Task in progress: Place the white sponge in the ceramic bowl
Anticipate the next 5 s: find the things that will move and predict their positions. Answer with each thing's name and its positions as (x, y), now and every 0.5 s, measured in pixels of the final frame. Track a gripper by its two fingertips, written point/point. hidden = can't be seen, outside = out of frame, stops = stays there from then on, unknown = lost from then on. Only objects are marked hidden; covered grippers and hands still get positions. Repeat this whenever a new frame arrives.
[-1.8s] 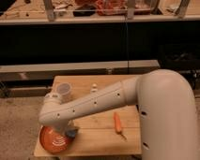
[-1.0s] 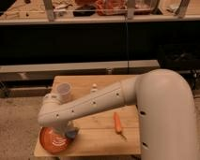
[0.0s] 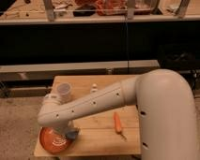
robot's right gripper: (68, 137)/(66, 138) (68, 138)/(66, 139) (69, 138)/(66, 139) (69, 138)/(66, 140) (70, 138)/(66, 141) (70, 139)/(66, 141) (70, 139)/(66, 141) (69, 139)/(67, 141) (69, 139)/(67, 141) (69, 140)/(67, 141) (71, 139)/(65, 143)

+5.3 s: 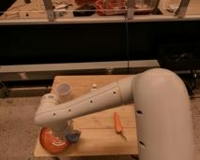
robot's right gripper: (71, 139)/(65, 143) (70, 140)/(66, 143) (70, 141)/(66, 144) (72, 141)/(65, 145) (73, 141)/(65, 146) (73, 141)/(65, 146) (72, 143)/(67, 146) (72, 144)/(68, 146) (75, 143)/(67, 148) (77, 143)/(65, 150) (81, 141)/(63, 152)

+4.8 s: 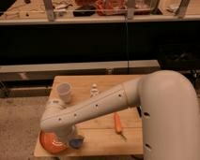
orange ceramic bowl: (56, 138) (56, 138) (55, 139) (56, 138) (56, 137) (58, 135) (58, 134) (58, 133) stops
robot's right gripper: (80, 141)/(63, 151) (77, 144)/(67, 150) (78, 144)/(67, 151) (78, 146)/(67, 153) (84, 143)/(63, 157) (81, 147)/(67, 156) (80, 149)/(69, 157) (80, 151)/(69, 158) (76, 153)/(73, 155) stops

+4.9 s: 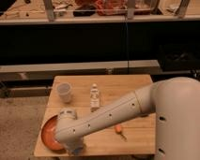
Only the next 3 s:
robot's right gripper: (76, 152)/(73, 154) (75, 152)/(72, 153) (73, 150)/(70, 152) (73, 149)/(65, 153) (74, 148)/(63, 154) (74, 148)/(62, 155) (77, 145)/(57, 157)

